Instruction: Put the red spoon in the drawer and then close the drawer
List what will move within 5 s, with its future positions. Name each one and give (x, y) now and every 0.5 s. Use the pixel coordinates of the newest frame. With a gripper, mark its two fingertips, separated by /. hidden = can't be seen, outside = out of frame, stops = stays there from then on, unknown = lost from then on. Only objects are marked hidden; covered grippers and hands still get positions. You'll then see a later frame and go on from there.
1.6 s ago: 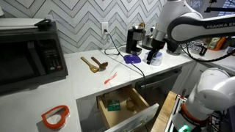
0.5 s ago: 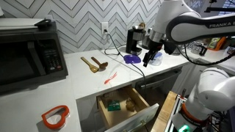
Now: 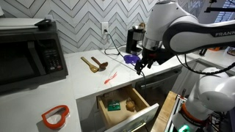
gripper: (148, 68)/(139, 74) (148, 68)/(138, 74) (145, 74)/(132, 77) (131, 79)/(118, 78) (130, 79)/(116, 78) (130, 79)/(117, 78) (127, 76)/(114, 75) (122, 76)/(110, 75) (119, 77)/(109, 75) (116, 78)/(112, 77) (116, 77)/(115, 77)

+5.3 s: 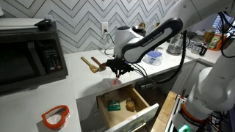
red spoon: (116, 78) (123, 83) (128, 88) (127, 103) (126, 109) (126, 109) (126, 109) hidden (126, 109) hidden hidden
gripper: (119, 77)/(117, 76) (125, 81)/(123, 81) (130, 87)/(128, 86) (134, 90)/(126, 88) (138, 94)/(124, 93) (139, 98)/(126, 102) (138, 98)/(126, 104) (136, 107)/(128, 119) (134, 114)/(132, 129) (130, 112)/(130, 129) (126, 110)/(126, 126)

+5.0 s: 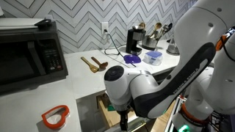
white drawer with gold handle: (126, 111) (125, 111) (124, 109) (120, 106) (118, 104) (117, 103) stops
green packet: (114, 106) (114, 105) (112, 103) (110, 98) (109, 95) hidden hidden hidden hidden hidden hidden
gripper: (126, 110)/(126, 126) (125, 108)/(124, 124) (124, 105)/(122, 120) (122, 99)/(119, 113) (121, 94)/(117, 107) (120, 91)/(114, 103) (120, 92)/(114, 104) (124, 95)/(118, 108) (122, 97)/(115, 110) (120, 95)/(114, 108) (119, 92)/(112, 104)

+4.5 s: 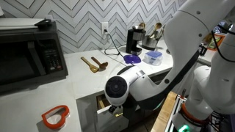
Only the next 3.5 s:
gripper: (120, 95)/(114, 108) (119, 92)/(112, 104) (117, 89)/(110, 101) (116, 88)/(109, 99) (116, 88)/(108, 99) (116, 87)/(108, 97) (118, 83)/(108, 92) (121, 80)/(109, 88)

